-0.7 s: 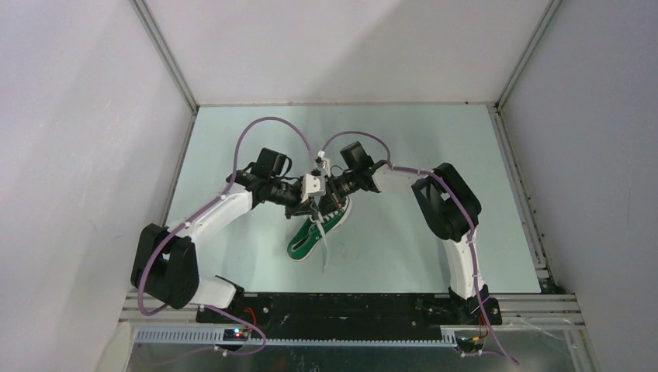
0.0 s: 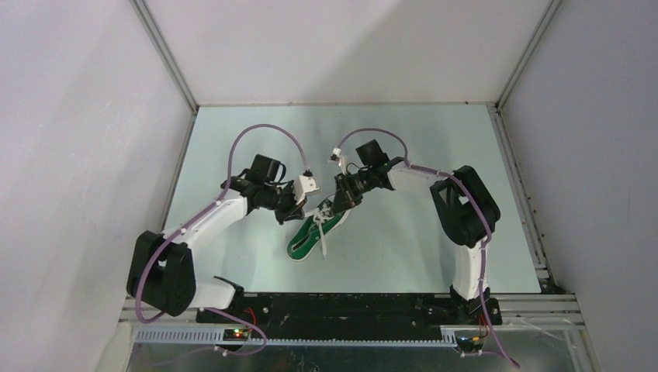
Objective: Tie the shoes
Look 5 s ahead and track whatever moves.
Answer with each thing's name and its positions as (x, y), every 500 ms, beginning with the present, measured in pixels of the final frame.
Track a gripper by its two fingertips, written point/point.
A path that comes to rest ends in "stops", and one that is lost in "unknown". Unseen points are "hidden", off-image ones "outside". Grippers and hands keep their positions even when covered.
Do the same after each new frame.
robot's left gripper: (304, 217)/(304, 217) (295, 226)/(295, 226) (289, 226)/(289, 226) (285, 223)/(285, 223) (289, 222)/(289, 222) (298, 218)/(298, 218) (299, 218)/(299, 218) (299, 218)/(299, 218) (299, 218)/(299, 218) (299, 218)/(299, 218) (308, 217)/(308, 217)
robot's right gripper: (330, 214)/(330, 214) (341, 225)/(341, 225) (344, 227)/(344, 227) (347, 228)/(347, 228) (344, 225)/(345, 224) (322, 204)/(322, 201) (322, 221)/(320, 216) (320, 214)/(319, 210) (318, 218)/(316, 215) (319, 219)/(319, 219) (330, 206)/(330, 206)

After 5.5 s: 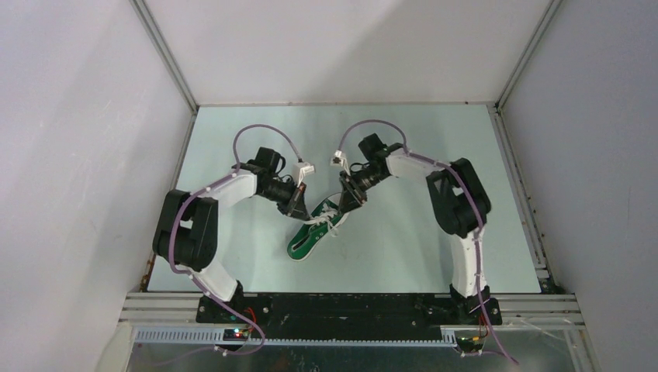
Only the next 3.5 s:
robot's left gripper: (309, 219)/(309, 219) (309, 219)/(309, 219) (309, 220)/(309, 220) (307, 217)/(307, 217) (291, 216)/(291, 216) (282, 214)/(282, 214) (275, 213)/(275, 213) (265, 182)/(287, 192)
robot's right gripper: (338, 214)/(339, 211) (335, 237)/(340, 228) (331, 236)/(338, 226) (336, 230)/(336, 230) (347, 228)/(347, 228) (348, 228)/(348, 228) (351, 228)/(351, 228) (356, 197)/(369, 183)

